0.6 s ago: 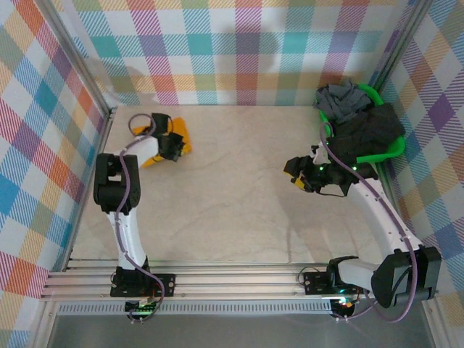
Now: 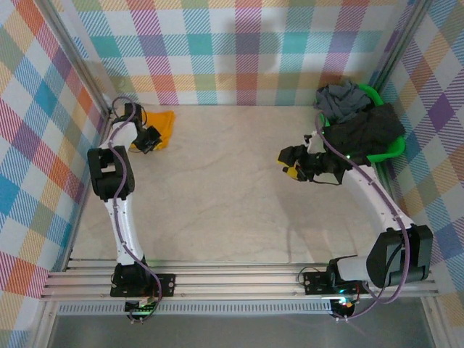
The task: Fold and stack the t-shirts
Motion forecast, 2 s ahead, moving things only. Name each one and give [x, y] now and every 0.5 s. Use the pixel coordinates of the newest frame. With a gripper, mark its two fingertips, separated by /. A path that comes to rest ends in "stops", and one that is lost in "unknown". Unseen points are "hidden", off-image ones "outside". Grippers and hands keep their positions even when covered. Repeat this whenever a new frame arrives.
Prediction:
robot's left gripper: [157, 145]/[159, 144] [163, 141]/[180, 125] [127, 196]/[154, 186] [132, 187]/[156, 179] [142, 182]/[166, 177]
robot's right gripper: [277, 160]/[284, 169] [281, 144]/[296, 159] [311, 186]/[337, 190] [311, 171]/[335, 174] [309, 171]/[332, 173]

